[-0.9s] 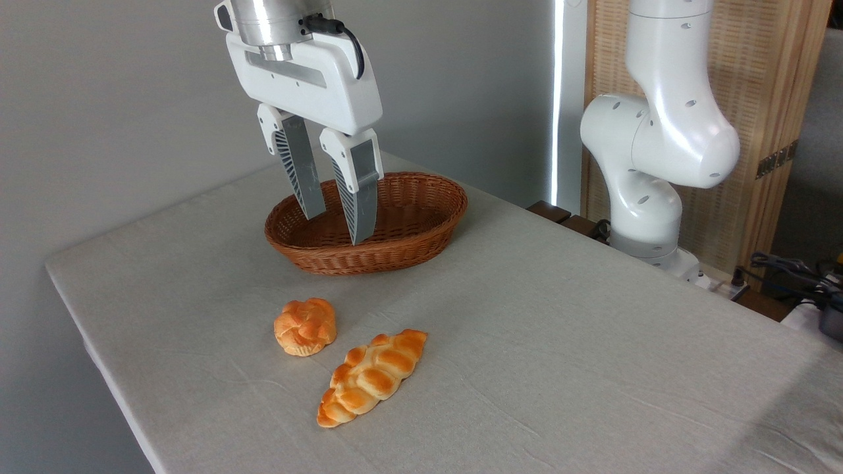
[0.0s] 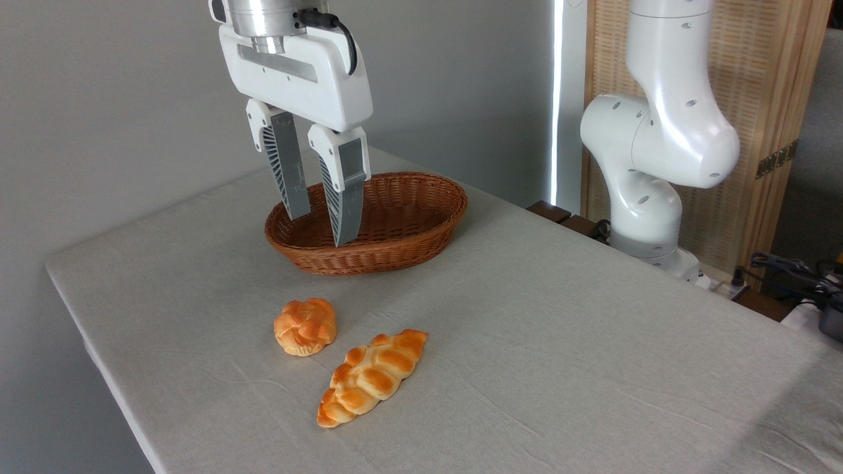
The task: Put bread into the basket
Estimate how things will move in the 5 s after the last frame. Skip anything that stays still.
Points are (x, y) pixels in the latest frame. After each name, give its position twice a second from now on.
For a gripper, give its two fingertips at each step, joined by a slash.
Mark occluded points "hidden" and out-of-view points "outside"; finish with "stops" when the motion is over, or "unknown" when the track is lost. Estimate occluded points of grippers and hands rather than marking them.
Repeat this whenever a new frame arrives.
round bread bun: (304, 327) (304, 327) (304, 327) (304, 327) (303, 325) (302, 324) (298, 321) (274, 263) (307, 208) (322, 214) (329, 229)
robot gripper: (300, 217)/(346, 244) (288, 245)/(328, 275) (282, 273)/(312, 304) (288, 299)/(313, 330) (294, 316)/(310, 339) (295, 320)/(306, 337) (295, 317)/(300, 325) (273, 257)/(281, 264) (305, 204)/(310, 210) (320, 212)/(324, 217) (320, 218)/(328, 231)

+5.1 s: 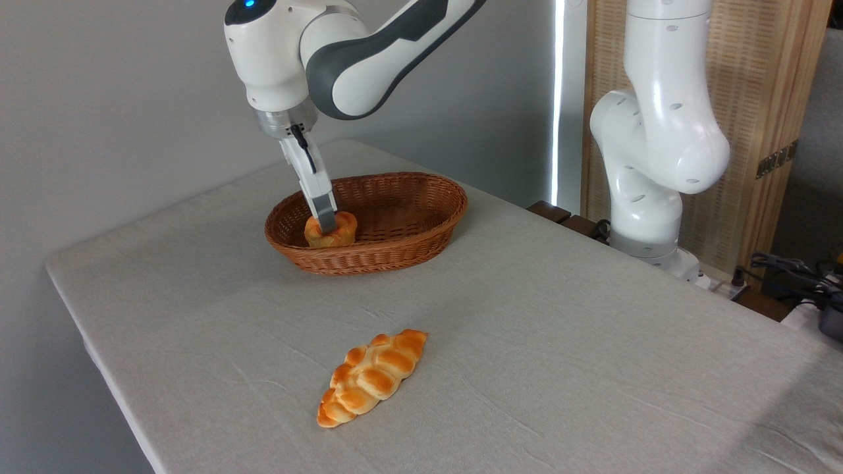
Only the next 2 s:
robot gripper: (320, 219)/(329, 233) (295, 186)/(314, 213) (297, 188)/(324, 216) (299, 191)/(334, 219) (300, 194)/(344, 221)

